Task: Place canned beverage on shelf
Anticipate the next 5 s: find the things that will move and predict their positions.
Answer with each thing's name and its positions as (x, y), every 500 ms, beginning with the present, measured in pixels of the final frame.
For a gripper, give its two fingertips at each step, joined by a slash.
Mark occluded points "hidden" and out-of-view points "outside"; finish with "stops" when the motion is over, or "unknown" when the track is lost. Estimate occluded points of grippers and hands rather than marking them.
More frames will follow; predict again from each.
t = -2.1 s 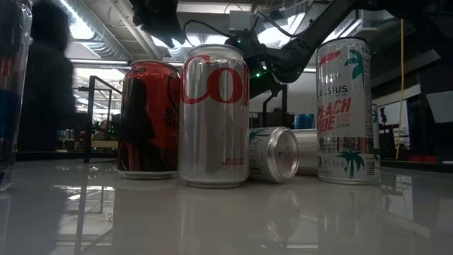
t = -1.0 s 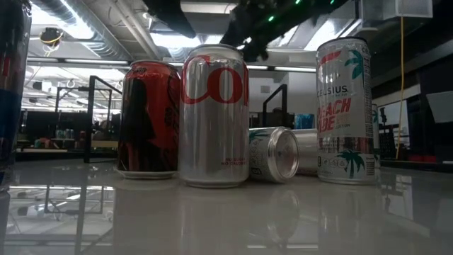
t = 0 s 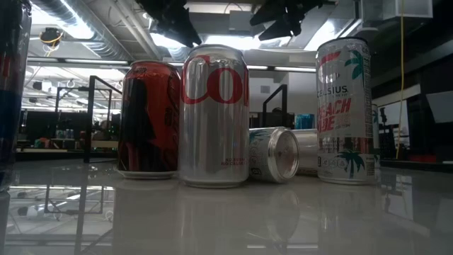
robot's left gripper: (195, 46)/(201, 43) (202, 41)/(203, 32) (207, 62)/(203, 56) (204, 94)/(199, 88) (197, 101)/(192, 95) (195, 103)/(192, 100) (198, 102)/(193, 101) (193, 103)/(197, 101) (175, 104)/(187, 105) (164, 101)/(177, 103) (149, 101)/(162, 105)

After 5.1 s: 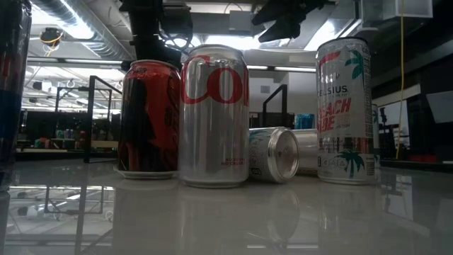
robot's left gripper: (147, 101)/(159, 105) (144, 102)/(156, 106) (144, 102)/(158, 107) (142, 102)/(159, 108) (144, 96)/(161, 99) (169, 81)/(188, 76) (175, 88)/(188, 86) (175, 98)/(184, 98) (160, 101)/(168, 103) (152, 100)/(159, 104) (147, 101)/(155, 105)

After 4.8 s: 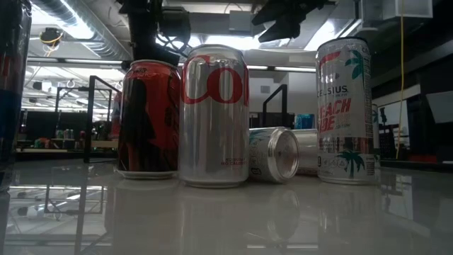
robot's left gripper: (147, 101)/(154, 105) (154, 97)/(161, 100) (185, 66)/(193, 61) (186, 63)/(195, 55) (184, 64)/(196, 50) (186, 58)/(195, 40) (183, 41)/(190, 12) (99, 21)/outside outside outside outside

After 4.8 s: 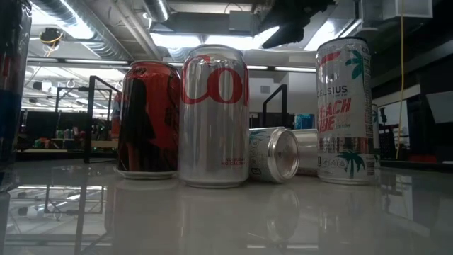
slim orange and blue can: hidden hidden hidden hidden hidden hidden hidden (13, 16) (51, 32) (114, 60) (140, 88)
robot's left gripper: outside outside outside outside outside outside outside outside (64, 29)/(93, 22) (103, 54)/(135, 53) (142, 83)/(170, 81)

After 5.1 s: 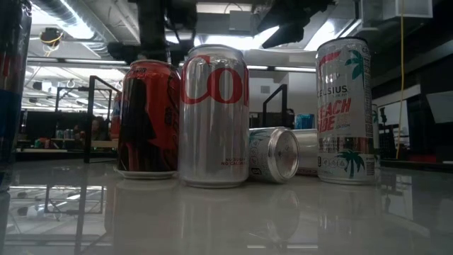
robot's left gripper: (144, 90)/(172, 88) (145, 107)/(172, 107) (148, 109)/(178, 108) (148, 107)/(178, 106) (156, 100)/(185, 97) (162, 95)/(189, 91) (162, 97)/(189, 93) (163, 107)/(191, 106) stops

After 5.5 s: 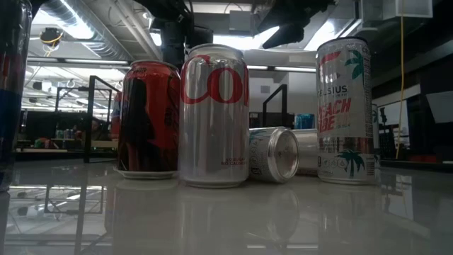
robot's left gripper: (163, 108)/(191, 105) (166, 108)/(194, 105) (168, 105)/(197, 98) (171, 86)/(188, 78) (188, 80)/(183, 75) (192, 77)/(174, 71) (188, 92)/(167, 88) (191, 97)/(170, 97) (192, 97)/(171, 96) (193, 96)/(171, 95) (199, 87)/(178, 87)

